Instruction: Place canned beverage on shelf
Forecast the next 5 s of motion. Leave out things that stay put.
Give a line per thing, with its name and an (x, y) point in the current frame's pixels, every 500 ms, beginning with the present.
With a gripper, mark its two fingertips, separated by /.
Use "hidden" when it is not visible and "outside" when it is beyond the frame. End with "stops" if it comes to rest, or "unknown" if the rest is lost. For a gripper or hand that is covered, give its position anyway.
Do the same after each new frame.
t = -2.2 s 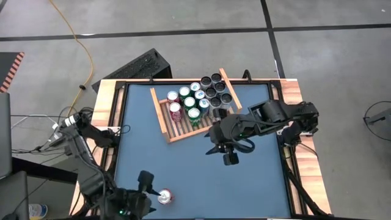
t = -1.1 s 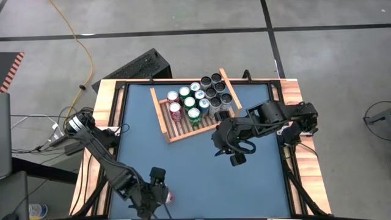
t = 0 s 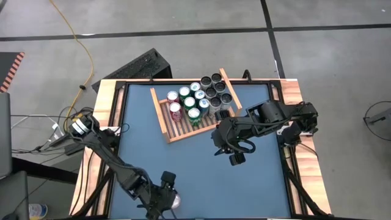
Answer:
red soda can: (173, 200) (172, 198) (175, 187) (178, 169) (179, 150) (179, 131) (179, 123) (180, 122) stops
robot's left gripper: (173, 192)/(167, 206) (172, 192)/(169, 204) (175, 185)/(173, 196) (182, 161)/(182, 172) (186, 138)/(185, 149) (181, 120)/(179, 130) (180, 114)/(177, 123) (182, 113)/(179, 122) (183, 115)/(180, 123) (182, 116)/(179, 125) (181, 119)/(178, 128)
robot's right gripper: (216, 149)/(213, 139) (217, 149)/(214, 139) (220, 148)/(217, 139) (231, 142)/(228, 133) (241, 147)/(237, 138) (241, 143)/(238, 134) (233, 128)/(232, 118) (232, 122)/(231, 113) stops

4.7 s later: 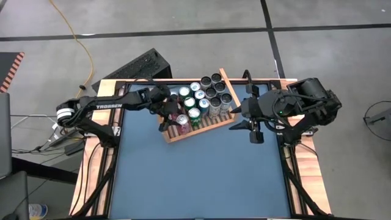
robot's left gripper: (181, 118)/(178, 127) (180, 120)/(178, 128) (179, 118)/(178, 126) (179, 119)/(177, 128) (180, 118)/(178, 129) (179, 109)/(177, 122) (154, 105)/(152, 124) (149, 111)/(147, 130) stops
robot's right gripper: (232, 123)/(231, 113) (232, 123)/(231, 113) (232, 123)/(231, 113) (232, 123)/(231, 113) (232, 123)/(232, 114) (218, 118)/(217, 109) (189, 128)/(184, 115) (180, 135)/(173, 122) (179, 134)/(173, 122) (181, 131)/(176, 119) (179, 127)/(175, 116)

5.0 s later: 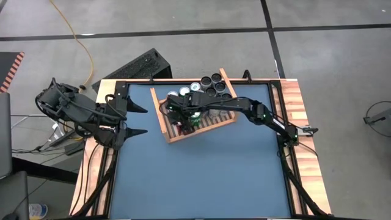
robot's left gripper: (148, 112)/(148, 131) (148, 112)/(148, 131) (149, 112)/(148, 131) (151, 114)/(150, 133) (151, 114)/(150, 132) (151, 114)/(150, 133) (151, 114)/(150, 133) (154, 119)/(151, 139) (153, 123)/(149, 144) stops
robot's right gripper: (179, 127)/(175, 116) (177, 128)/(172, 116) (166, 110)/(165, 106) (165, 109)/(165, 109) (169, 109)/(169, 109) (172, 109)/(172, 109) (169, 109)/(169, 108) (187, 118)/(187, 118) (186, 133)/(186, 133) (184, 130)/(184, 130) (183, 125)/(183, 125)

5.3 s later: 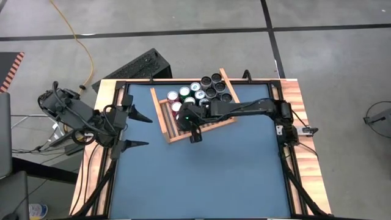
robot's left gripper: (153, 123)/(149, 143) (154, 123)/(149, 144) (145, 110)/(141, 132) (142, 115)/(137, 132) (137, 116)/(132, 129) (144, 125)/(139, 137) (147, 130)/(142, 143) (150, 135)/(146, 148) (153, 137)/(150, 149) stops
robot's right gripper: (183, 127)/(183, 127) (213, 109)/(213, 109) (279, 92)/(279, 92) (282, 100)/(282, 100) (288, 103)/(288, 103) (272, 109)/(272, 109) (255, 121)/(255, 121) (249, 131)/(249, 131) (244, 136)/(244, 136) stops

